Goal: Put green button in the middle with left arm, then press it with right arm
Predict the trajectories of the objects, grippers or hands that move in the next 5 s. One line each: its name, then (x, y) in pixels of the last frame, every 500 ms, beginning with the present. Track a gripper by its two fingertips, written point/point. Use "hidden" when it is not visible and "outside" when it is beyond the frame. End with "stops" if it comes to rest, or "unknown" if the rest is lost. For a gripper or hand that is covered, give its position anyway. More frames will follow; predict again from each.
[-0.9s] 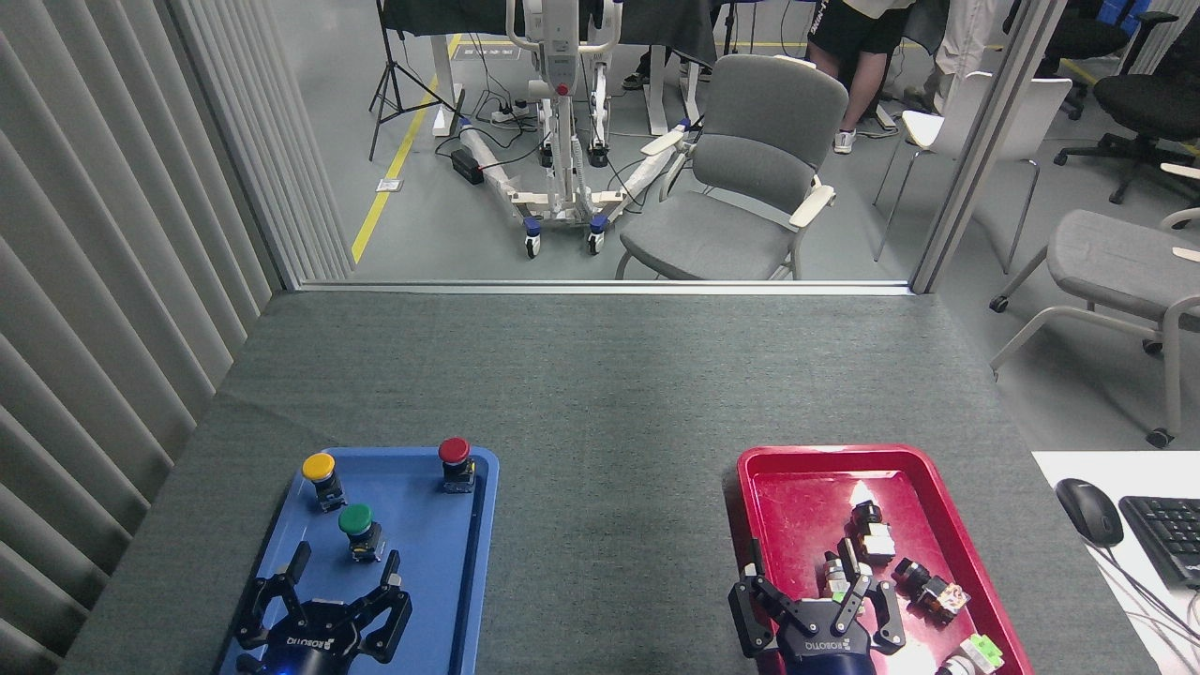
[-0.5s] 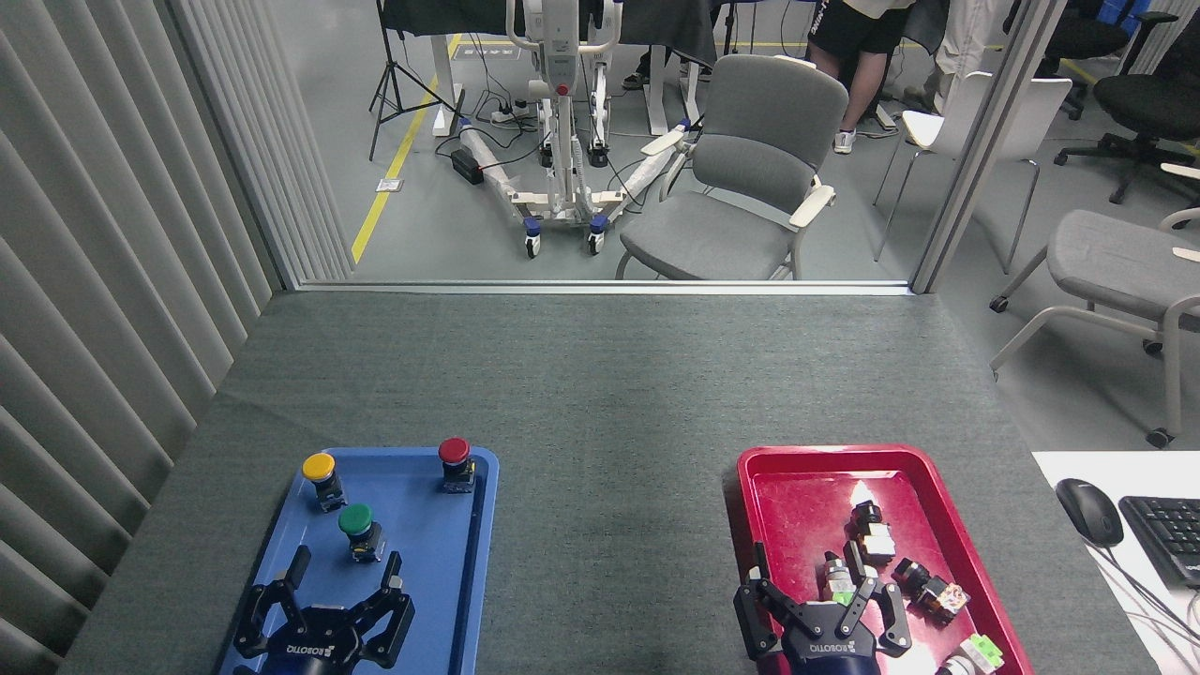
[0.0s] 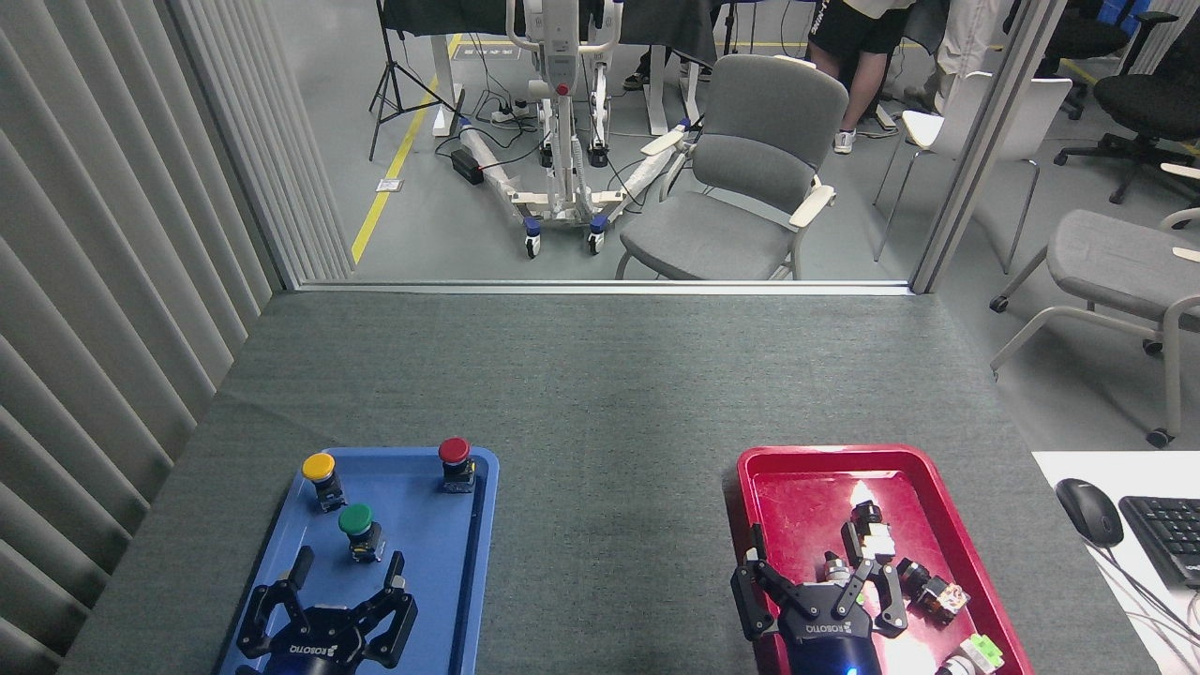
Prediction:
green push button: (360, 531) (360, 531) (360, 531) (360, 531) (360, 531) (360, 531) (360, 531) (360, 531) (351, 531) (481, 528) (589, 544)
robot's left gripper: (308, 542)/(391, 546) (306, 545)/(390, 548) (311, 544)/(394, 546) (325, 530)/(407, 533) (332, 527)/(413, 531) (329, 525)/(410, 530) (332, 529)/(409, 527) (313, 537)/(385, 529) (330, 518)/(358, 514) (400, 494)/(400, 494) (635, 540)/(635, 540)
robot's right gripper: (843, 522)/(758, 524) (842, 542)/(758, 546) (842, 549)/(759, 549) (841, 548)/(758, 549) (841, 547)/(757, 550) (847, 544)/(763, 547) (873, 541)/(788, 544) (873, 549)/(788, 552) (871, 550)/(786, 553) (862, 546)/(790, 549) (847, 541)/(801, 543)

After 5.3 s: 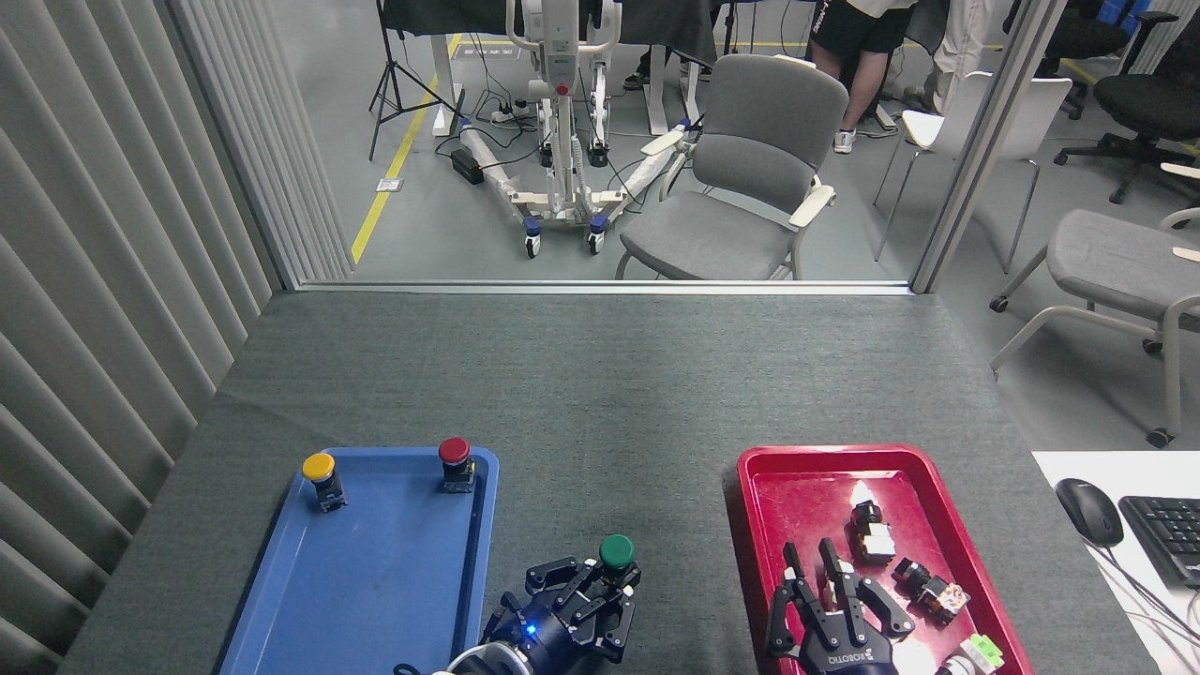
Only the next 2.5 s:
robot's left gripper: (629, 555)/(629, 555) (595, 549)/(653, 590) (521, 540)/(589, 569) (352, 554)/(433, 550) (344, 557)/(425, 551) (343, 560)/(424, 554)
robot's right gripper: (805, 541)/(805, 541) (722, 531)/(722, 531) (645, 549)/(645, 549) (616, 563)/(616, 563) (627, 550)/(613, 556) (752, 521)/(672, 536)

